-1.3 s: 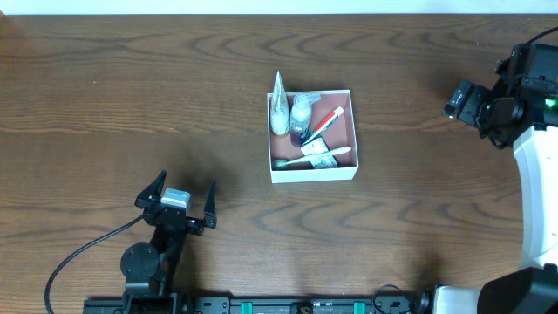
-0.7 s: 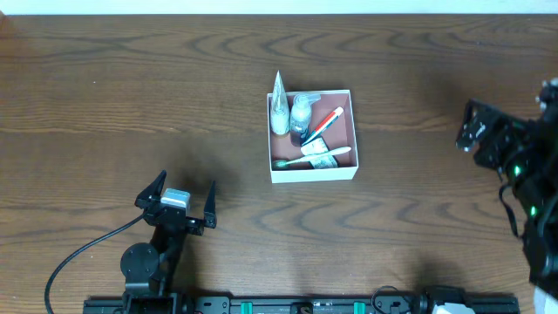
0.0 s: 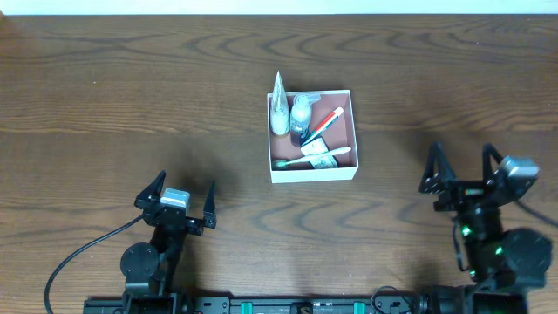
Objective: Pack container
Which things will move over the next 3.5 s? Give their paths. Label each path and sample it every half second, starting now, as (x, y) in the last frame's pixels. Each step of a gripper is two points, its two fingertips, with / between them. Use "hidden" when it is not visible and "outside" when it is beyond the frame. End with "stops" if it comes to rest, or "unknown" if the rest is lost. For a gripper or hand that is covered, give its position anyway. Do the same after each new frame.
robot's right gripper: (435, 142)/(484, 144) (410, 169)/(459, 162) (399, 175)/(447, 166) stops

